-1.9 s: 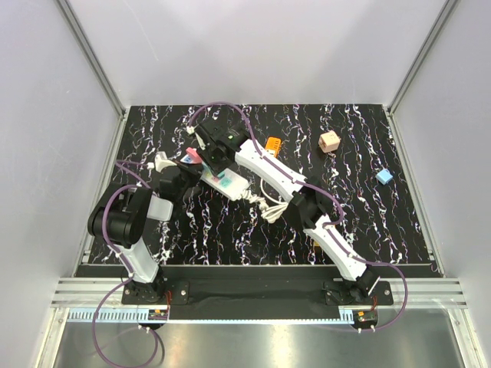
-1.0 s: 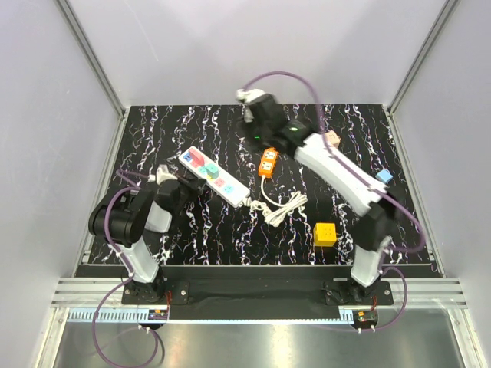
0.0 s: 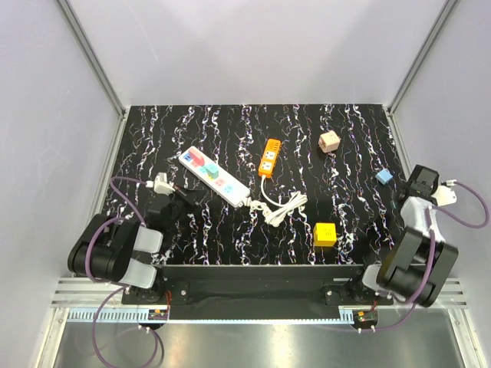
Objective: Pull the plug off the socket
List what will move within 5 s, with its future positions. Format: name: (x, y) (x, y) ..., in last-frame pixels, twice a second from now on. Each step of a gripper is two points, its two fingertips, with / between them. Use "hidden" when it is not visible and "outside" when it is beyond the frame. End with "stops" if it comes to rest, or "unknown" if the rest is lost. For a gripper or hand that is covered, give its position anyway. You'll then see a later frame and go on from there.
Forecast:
robot's left gripper: (206, 191)/(206, 191) (206, 195)/(206, 195) (206, 195)/(206, 195) (206, 193)/(206, 193) (205, 194)/(205, 194) (195, 181)/(195, 181) (197, 185)/(197, 185) (199, 177)/(199, 177) (199, 167)/(199, 167) stops
robot's right gripper: (399, 199)/(401, 206) (393, 194)/(395, 201) (392, 184)/(400, 204) (374, 146)/(394, 164) (283, 155)/(309, 153) (257, 177)/(281, 169) (255, 176)/(279, 166) (247, 178)/(269, 166) (244, 175)/(267, 164) (229, 174)/(248, 166) (215, 171)/(231, 164)

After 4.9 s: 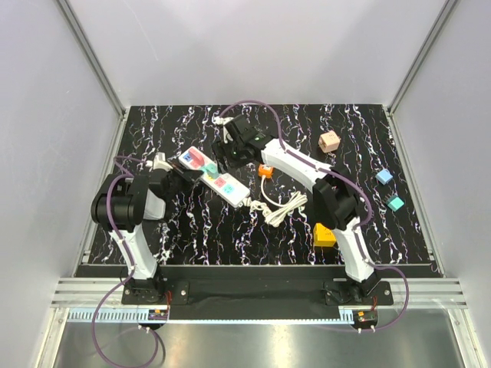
robot's left gripper: (201, 171)/(201, 171) (203, 169)/(203, 169) (203, 167)/(203, 167) (204, 167)/(204, 167) (204, 167)/(204, 167) (205, 167)/(205, 167) (209, 164)/(209, 164) (209, 163)/(209, 163) (210, 166)/(210, 166) stops
robot's right gripper: (219, 171)/(235, 164) (207, 173)/(221, 167) (207, 175)/(218, 169) (209, 173)/(216, 169) (209, 174)/(216, 170) (211, 174)/(216, 171) (213, 170)/(219, 167) (211, 166)/(217, 163) (208, 144)/(214, 141) (271, 157)/(278, 155) (368, 184)/(375, 187)

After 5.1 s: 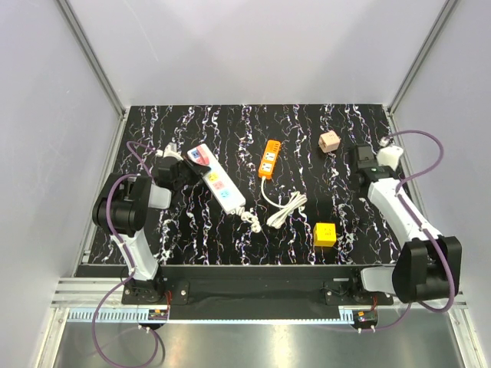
white power strip: (216, 179) (217, 179) (217, 179) (217, 179) (217, 179) (217, 179) (217, 179) (217, 179) (215, 182) (217, 191) (224, 201)
pink plug: (203, 155) (203, 156) (203, 156) (203, 156) (203, 156) (203, 156) (203, 156) (203, 156) (199, 161) (198, 172) (203, 183)
robot's left gripper: (209, 169)/(209, 169) (210, 169)/(210, 169) (210, 169)/(210, 169) (210, 170)/(210, 170) (210, 172)/(210, 172) (207, 177)/(207, 177) (195, 180)/(195, 180) (181, 178)/(184, 176) (179, 180)/(182, 176) stops
robot's right gripper: (380, 190)/(387, 194) (407, 216)/(412, 221) (400, 217)/(405, 222) (396, 212)/(412, 224) (377, 183)/(399, 194) (291, 178)/(316, 177) (236, 197)/(255, 185) (217, 190)/(233, 177) (213, 193)/(229, 179) (217, 206)/(228, 189) (230, 221)/(240, 202)

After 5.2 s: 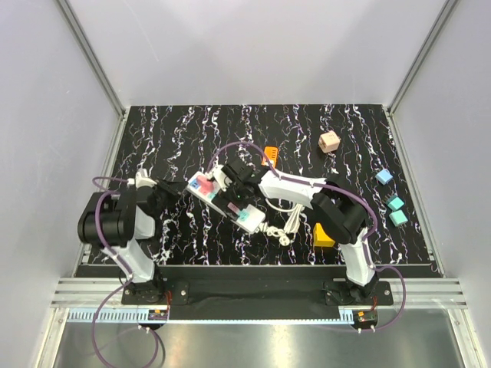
pink plug: (205, 184) (205, 184) (206, 184) (206, 184) (206, 184) (206, 184) (206, 184) (207, 184) (225, 179) (270, 170) (314, 160)
robot's left gripper: (185, 182)/(186, 181) (190, 178)/(191, 177) (193, 174)/(193, 174) (194, 175)/(194, 175) (195, 175)/(195, 175) (196, 177)/(196, 177) stops
robot's right gripper: (230, 216)/(242, 198) (216, 194)/(233, 178) (200, 178)/(217, 168) (200, 183)/(213, 175) (199, 187)/(209, 181) (198, 184)/(207, 179) (202, 183)/(206, 180) (203, 182)/(207, 179) (200, 175)/(203, 173) (208, 168)/(212, 166) (301, 151)/(305, 151)

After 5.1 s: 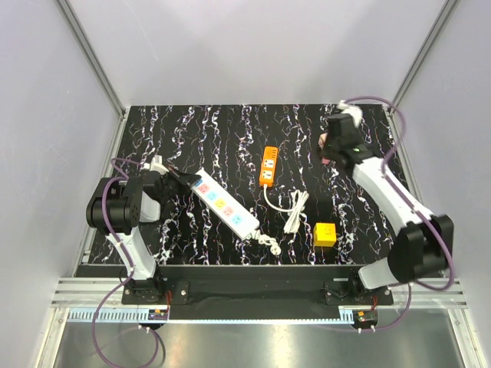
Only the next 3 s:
pink plug: (326, 157) (359, 155) (373, 154) stops
robot's left gripper: (199, 176)/(199, 176) (199, 176)/(199, 176) (200, 176)/(200, 176) (200, 176)/(200, 176) (200, 177)/(200, 176) (195, 169)/(202, 167) (197, 204)/(206, 202)
robot's right gripper: (327, 149)/(331, 150) (387, 150)/(390, 154) (375, 151)/(376, 154) (378, 142)/(383, 152) (375, 141)/(388, 159) (302, 130)/(325, 137) (264, 182)/(287, 184)

